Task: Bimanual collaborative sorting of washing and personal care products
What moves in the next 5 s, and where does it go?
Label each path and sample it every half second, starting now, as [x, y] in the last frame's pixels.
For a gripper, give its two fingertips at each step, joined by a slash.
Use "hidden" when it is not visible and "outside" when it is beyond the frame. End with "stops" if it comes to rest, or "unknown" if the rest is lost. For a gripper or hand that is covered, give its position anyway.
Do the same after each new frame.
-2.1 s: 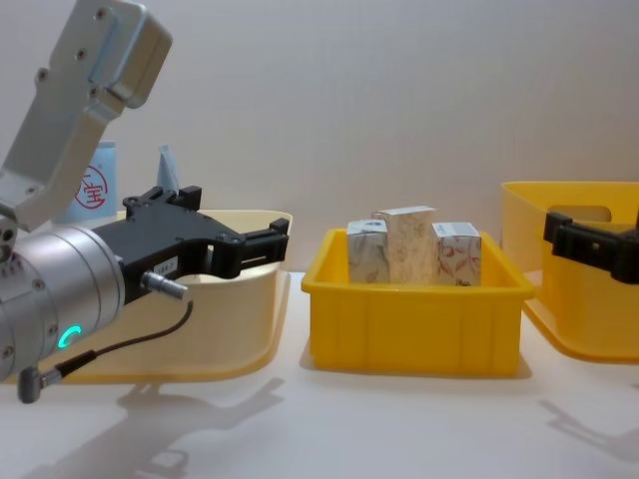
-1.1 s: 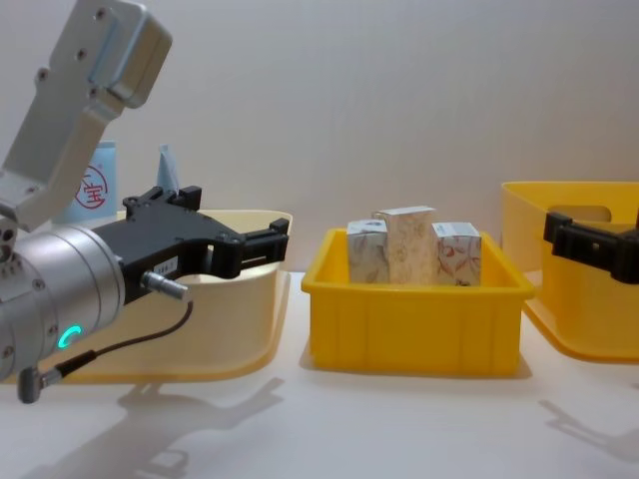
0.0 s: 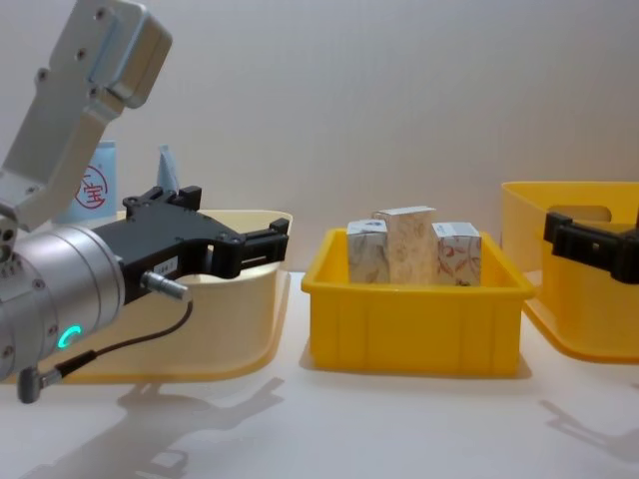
blue and white cleanser tube: [175, 239] [175, 239] [175, 239] [175, 239] [175, 239] [175, 239] [178, 239] [183, 239] [196, 239] [205, 237] [200, 183]
left gripper: [194, 199]/[283, 237] [159, 199]/[247, 234] [148, 183]/[240, 200] [150, 161]/[242, 166] [142, 172]/[233, 179] [139, 181]/[229, 186] [149, 190]/[228, 192] [166, 201]/[228, 200] [191, 206]/[213, 207] [197, 205]/[210, 206] [184, 142]/[197, 141]

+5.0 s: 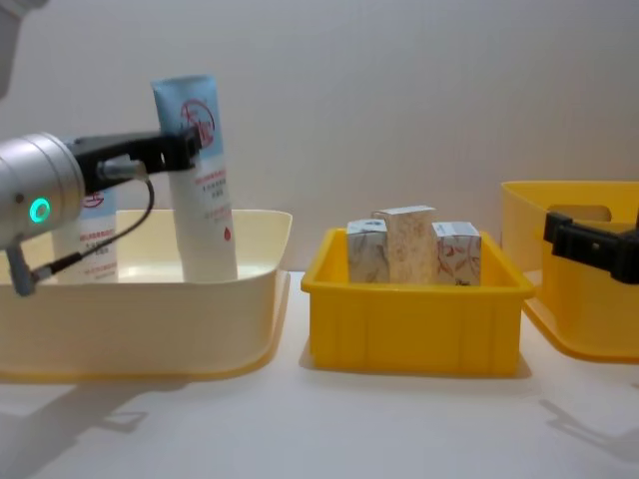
blue and white cleanser tube: [200, 183] [200, 114] [226, 98] [253, 106] [274, 114] [295, 122] [305, 127] stops
left gripper: [184, 142]/[197, 141] [179, 72]/[192, 67] [201, 50]/[213, 46] [228, 55]/[240, 51] [249, 63]/[261, 59] [271, 70]/[283, 67] [281, 73]/[293, 70] stops
right gripper: [551, 228]/[637, 220] [551, 228]/[637, 220] [551, 228]/[637, 220] [546, 220]/[635, 212] [538, 207]/[628, 200] [530, 194]/[621, 188] [497, 168]/[585, 166] [446, 135]/[530, 136] [391, 137]/[475, 131] [335, 148]/[420, 133] [289, 158]/[373, 135]

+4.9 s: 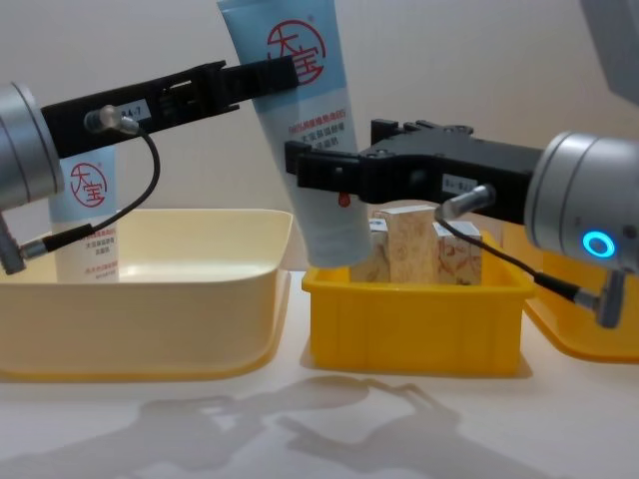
blue and white cleanser tube: [308, 129] [303, 128] [299, 128] [295, 128] [329, 123] [438, 84] [546, 46] [632, 15] hidden hidden [637, 110]
left gripper: [284, 74]/[296, 71] [283, 74]/[298, 70] [282, 74]/[300, 70] [245, 81]/[318, 64] [226, 83]/[323, 62] stops
right gripper: [291, 158]/[376, 134] [282, 159]/[359, 138] [274, 161]/[341, 143] [274, 160]/[335, 144] [313, 155]/[368, 142] [424, 107]/[465, 98] [535, 58]/[562, 53] [624, 20]/[637, 18] outside outside outside

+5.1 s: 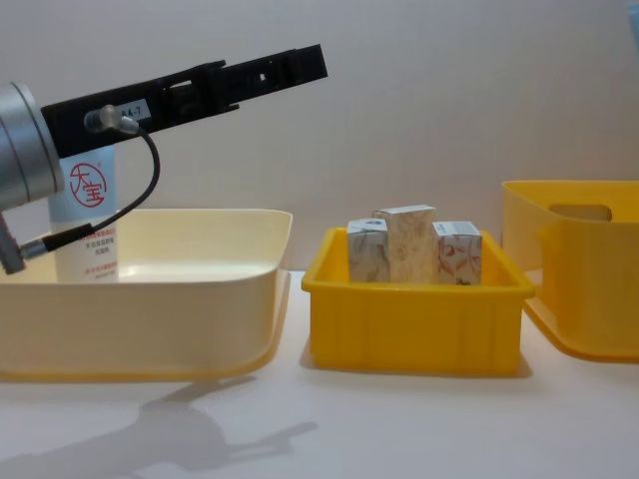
blue and white cleanser tube: [637, 110] hidden hidden [637, 228] stops
left gripper: [226, 83]/[323, 61] [226, 83]/[323, 61] [226, 83]/[323, 61] [226, 83]/[323, 61] [226, 83]/[323, 61] [232, 115]/[321, 104] [237, 162]/[315, 170] [216, 191]/[300, 215] [198, 199]/[286, 236] stops
right gripper: outside [634, 145]/[637, 142] [628, 149]/[637, 145] [631, 124]/[637, 121] [623, 86]/[637, 85] [590, 136]/[637, 133] [552, 222]/[637, 216] [548, 228]/[637, 220] [528, 230]/[617, 219] [482, 225]/[567, 214] [431, 231]/[516, 220]

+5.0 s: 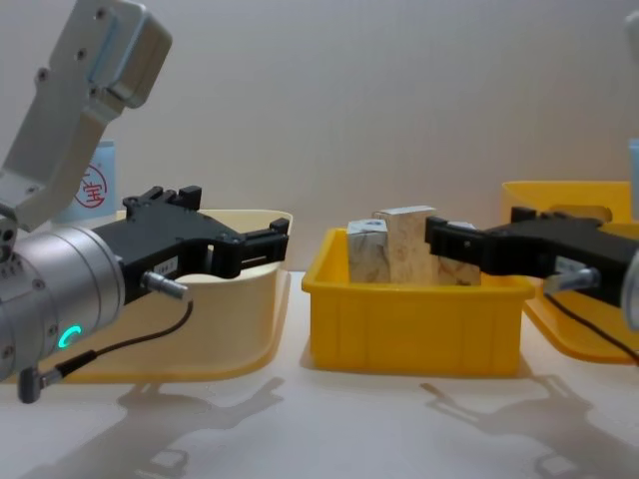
white box with red floral pattern: [456, 276] [456, 276] [456, 276] [456, 276] [456, 276] [456, 275] [455, 255] [453, 177] [525, 79] [557, 102] [589, 124]
right gripper: [431, 231]/[516, 220] [420, 238]/[507, 228] [408, 246]/[497, 237] [404, 251]/[495, 243] [411, 252]/[498, 244] [422, 250]/[486, 244] [429, 229]/[480, 224] [432, 145]/[483, 144] [509, 42]/[561, 42] [541, 65]/[589, 64] [572, 88]/[617, 87]

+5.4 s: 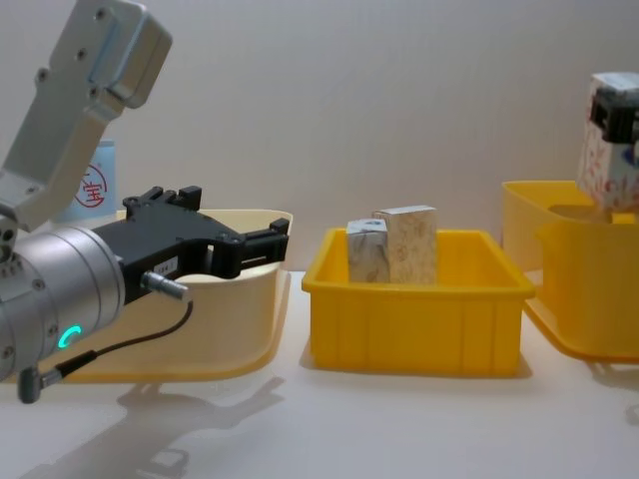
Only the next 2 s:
white box with red floral pattern: [614, 143] [598, 230] [591, 265] stops
right gripper: [597, 107]/[637, 105] [581, 130]/[637, 128] [567, 140]/[637, 137] [552, 125]/[637, 124] [539, 115]/[633, 112]

